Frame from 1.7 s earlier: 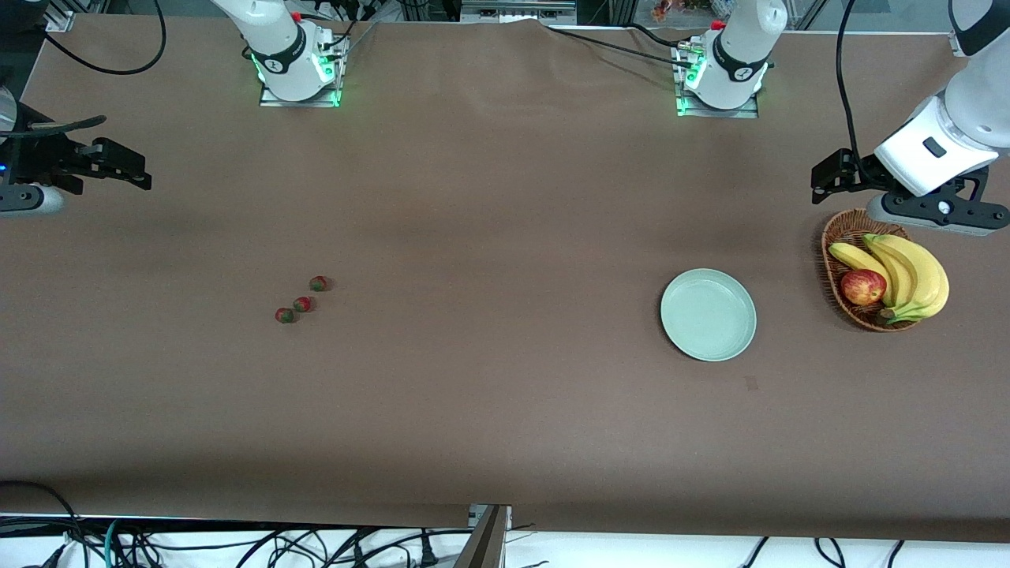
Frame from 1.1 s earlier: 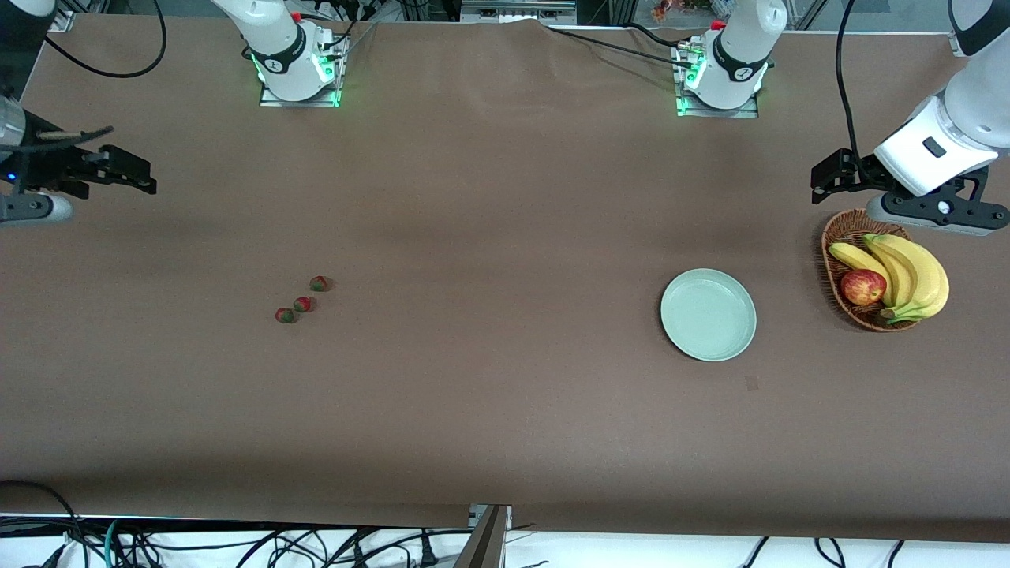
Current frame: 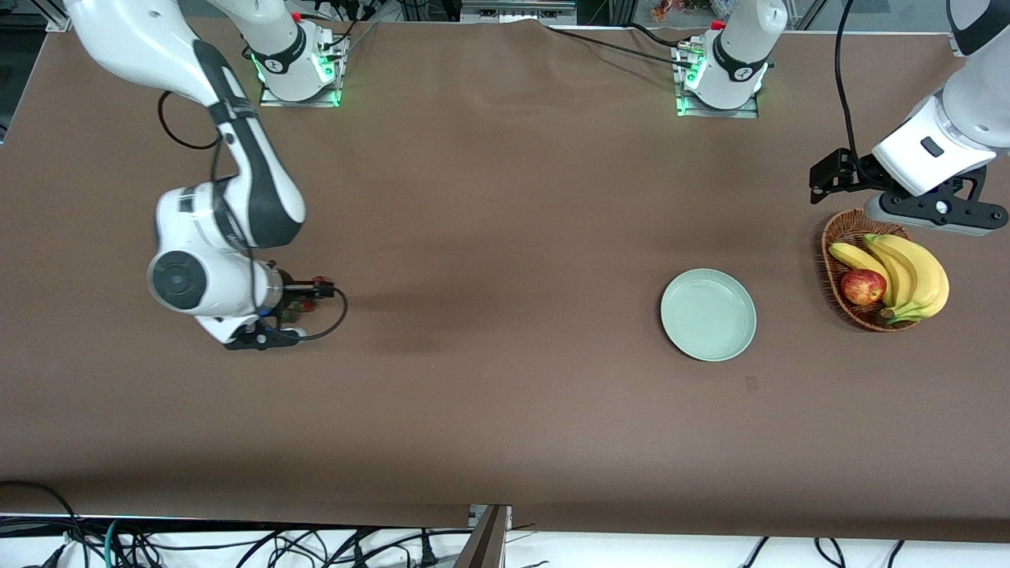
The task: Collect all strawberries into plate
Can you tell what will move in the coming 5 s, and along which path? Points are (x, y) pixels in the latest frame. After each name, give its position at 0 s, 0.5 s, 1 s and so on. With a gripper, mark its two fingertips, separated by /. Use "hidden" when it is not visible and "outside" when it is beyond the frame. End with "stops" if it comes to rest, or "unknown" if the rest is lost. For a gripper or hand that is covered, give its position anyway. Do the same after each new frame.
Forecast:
small red strawberry: (319, 284) hidden hidden hidden hidden hidden hidden hidden hidden (552, 252) (552, 252)
robot's left gripper: (815, 198)/(880, 208) (815, 198)/(880, 208) (815, 198)/(880, 208) (815, 198)/(880, 208) (815, 198)/(880, 208) (815, 198)/(880, 208) (815, 198)/(880, 208) (815, 198)/(880, 208) (812, 202)/(876, 212) (788, 216)/(848, 227) (665, 259)/(713, 270)
robot's right gripper: (279, 296)/(323, 293) (298, 287)/(339, 286) (298, 284)/(338, 283) (309, 284)/(330, 283) (313, 288)/(327, 287) (397, 269)/(412, 271) (511, 244)/(524, 248) (546, 251)/(561, 255) (495, 264)/(536, 270) (352, 298)/(396, 293) (298, 308)/(340, 304)

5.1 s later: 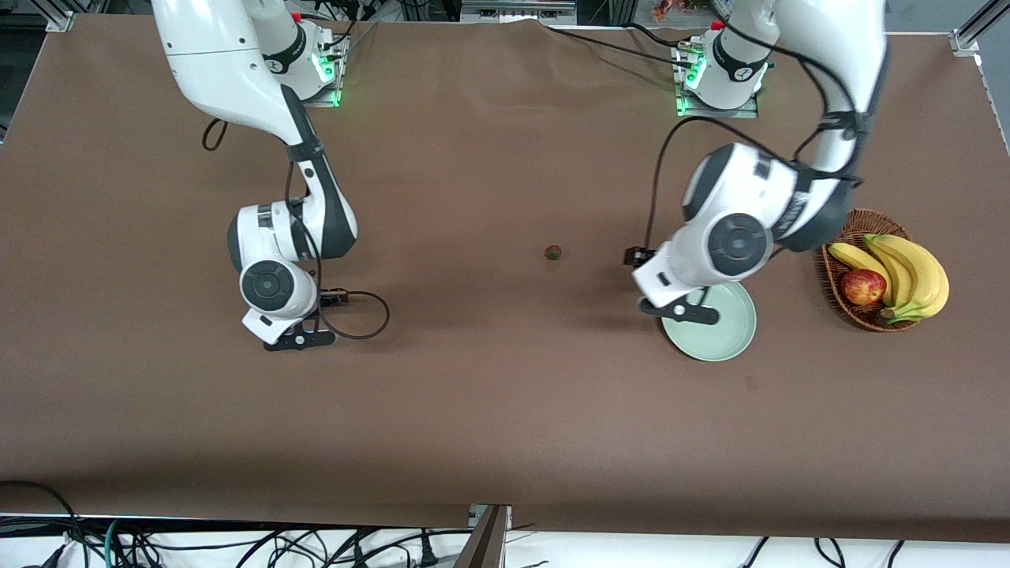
small red strawberry: (552, 252) hidden hidden hidden hidden hidden hidden hidden (732, 316) stops
robot's left gripper: (636, 263)/(683, 271) (555, 266)/(598, 264) (537, 260)/(576, 255) (539, 254)/(561, 251) (576, 265)/(590, 263) (669, 292)/(685, 294) (701, 302)/(715, 306) (687, 300)/(723, 312) (622, 288)/(665, 291) (534, 274)/(574, 266) (534, 277)/(573, 270)
robot's right gripper: (289, 305)/(332, 301) (279, 303)/(322, 301) (293, 301)/(315, 300) (316, 299)/(330, 298) (396, 273)/(409, 275) (481, 258)/(493, 262) (536, 260)/(548, 264) (498, 268)/(533, 277) (335, 304)/(379, 296) (271, 323)/(313, 312) (268, 320)/(307, 311)

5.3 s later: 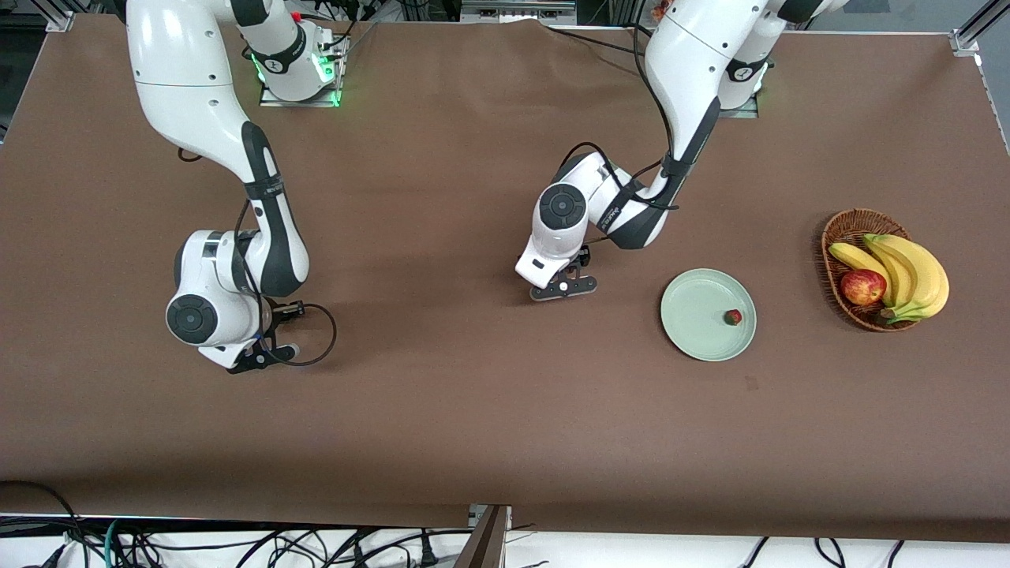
robot's left gripper: (534, 274)/(568, 268) (543, 274)/(557, 272) (593, 287)/(608, 285) (670, 299)/(686, 301) (679, 296)/(711, 306) (654, 291)/(696, 299) (585, 277)/(626, 270) (547, 270)/(584, 257) (545, 262)/(574, 252) (571, 261)/(584, 256) (652, 296)/(666, 292)
robot's right gripper: (272, 319)/(296, 313) (287, 315)/(301, 312) (380, 282)/(394, 282) (480, 265)/(493, 269) (544, 256)/(560, 262) (485, 275)/(525, 282) (357, 300)/(403, 295) (318, 299)/(364, 293) (226, 264)/(278, 257) (127, 213)/(190, 211) (98, 178)/(164, 177)

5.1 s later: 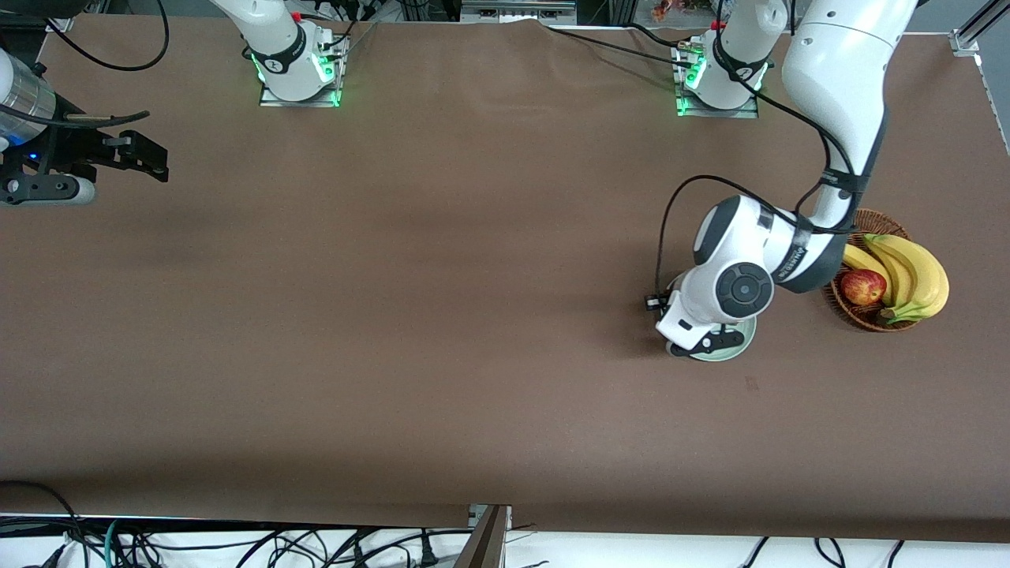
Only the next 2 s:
robot's left gripper: (659, 299)/(674, 296) (687, 310)/(713, 314) (707, 291)/(760, 298) (777, 222)/(844, 224) (826, 218)/(892, 216)

